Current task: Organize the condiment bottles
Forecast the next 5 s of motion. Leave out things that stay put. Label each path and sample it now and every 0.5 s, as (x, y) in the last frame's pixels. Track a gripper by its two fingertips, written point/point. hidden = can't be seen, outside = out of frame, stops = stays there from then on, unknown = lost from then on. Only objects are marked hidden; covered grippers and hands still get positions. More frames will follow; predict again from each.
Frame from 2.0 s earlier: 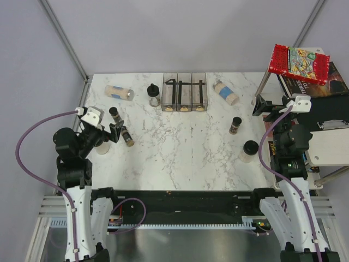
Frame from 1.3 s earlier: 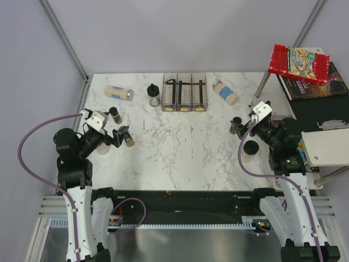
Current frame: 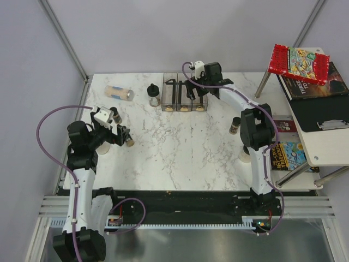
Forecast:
clear three-compartment organizer rack: (184, 92) (184, 92) (184, 92) (185, 94) (186, 103) (187, 116) (187, 129) (187, 136) (184, 139) stops
right gripper: (191, 99)/(202, 102) (189, 104)/(200, 103) (190, 104)/(197, 103) (192, 105)/(196, 104) (197, 112)/(201, 111) (200, 122)/(204, 121) (201, 130)/(204, 128) (199, 136)/(203, 133) (193, 138)/(197, 135) (191, 137)/(193, 133) (190, 136)/(191, 132)

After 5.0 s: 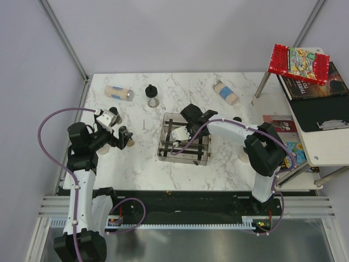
clear three-compartment organizer rack: (184, 139) (184, 139) (184, 139) (188, 141) (190, 144) (191, 148) (191, 151) (192, 153) stops
right gripper: (190, 136)/(191, 132) (186, 135)/(187, 129) (182, 134)/(183, 128) (184, 132)/(185, 126) (186, 135)/(186, 129) (187, 139)/(187, 133) (189, 142)/(189, 137) (190, 146)/(190, 141) (188, 148)/(190, 144) (182, 147)/(193, 147) (206, 131)/(218, 134)

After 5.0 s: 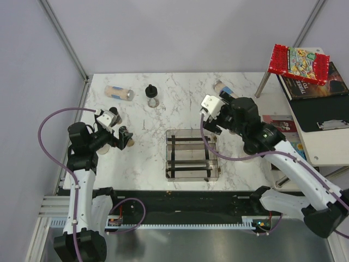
left gripper: (133, 133)/(117, 118) (122, 106)/(109, 92) (143, 90)/(134, 78) (139, 95)/(134, 81) (138, 99)/(135, 84) (138, 98)/(134, 84) (139, 99)/(135, 85) (144, 99)/(138, 86) (153, 105)/(149, 91) (152, 103)/(152, 90) (153, 102)/(157, 92)
right gripper: (208, 130)/(220, 133) (221, 147)/(235, 138) (219, 156)/(230, 136) (217, 158)/(227, 137) (216, 157)/(225, 136) (214, 156)/(224, 136) stops

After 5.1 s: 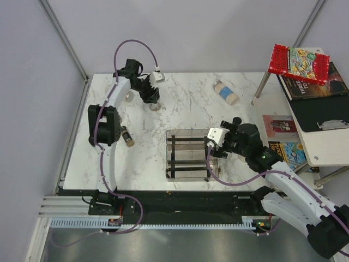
clear jar with black spout lid: (154, 101) (162, 105) (173, 113) (176, 126) (175, 134) stops
left gripper: (153, 102)/(158, 93) (160, 106)/(165, 97) (171, 114)/(175, 104) (174, 127)/(179, 117) (174, 137)/(179, 127) (174, 139)/(179, 128) (167, 140)/(165, 125) (155, 146)/(148, 130) (151, 149)/(144, 132) stops
right gripper: (213, 156)/(223, 135) (212, 152)/(224, 133) (212, 147)/(226, 128) (212, 144)/(227, 126) (213, 141)/(229, 123) (214, 135)/(233, 117) (220, 130)/(239, 115) (229, 139)/(243, 131) (242, 147)/(255, 143) (242, 150)/(256, 147) (244, 151)/(257, 148)

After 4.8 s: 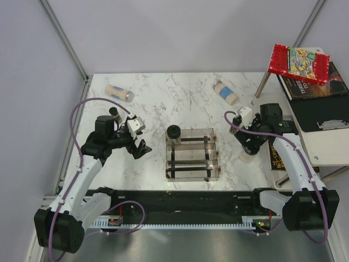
black-lidded jar of white powder: (249, 152) (249, 152) (249, 152) (243, 135) (207, 131) (195, 132) (191, 134) stops
left gripper: (151, 149)/(144, 133) (151, 149)/(143, 132) (151, 149)/(142, 132) (151, 149)/(142, 132) (148, 147)/(139, 131) (147, 145)/(138, 130) (147, 145)/(137, 130) (140, 140)/(130, 127) (119, 137)/(110, 126) (109, 136)/(94, 135) (105, 140)/(90, 140)
right gripper: (244, 150)/(257, 147) (244, 152)/(257, 149) (245, 152)/(257, 149) (243, 138)/(254, 133) (205, 131)/(217, 128) (192, 132)/(204, 129) (185, 134)/(198, 132) (187, 131)/(203, 135) (202, 135)/(219, 142) (200, 137)/(217, 144) (200, 138)/(217, 145)

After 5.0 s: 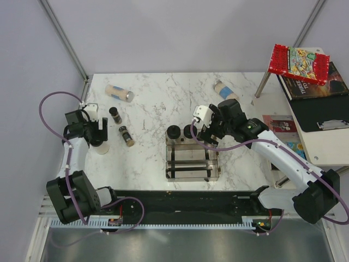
black-lidded jar of white powder: (99, 144) (99, 144) (102, 144) (141, 127) (178, 116) (198, 125) (206, 126) (206, 125) (206, 128) (206, 130) (206, 132)
left gripper: (105, 140)/(90, 140) (104, 142)/(90, 141) (106, 142)/(93, 142) (141, 129)/(138, 122) (176, 121)/(180, 109) (196, 129)/(203, 118) (206, 129)/(214, 119) (205, 128)/(215, 119) (204, 131)/(214, 122) (205, 133)/(214, 124) (205, 135)/(214, 126)
right gripper: (200, 138)/(217, 145) (200, 138)/(218, 144) (200, 136)/(218, 144) (219, 121)/(244, 108) (238, 98)/(270, 85) (247, 93)/(282, 89) (251, 91)/(287, 91) stops

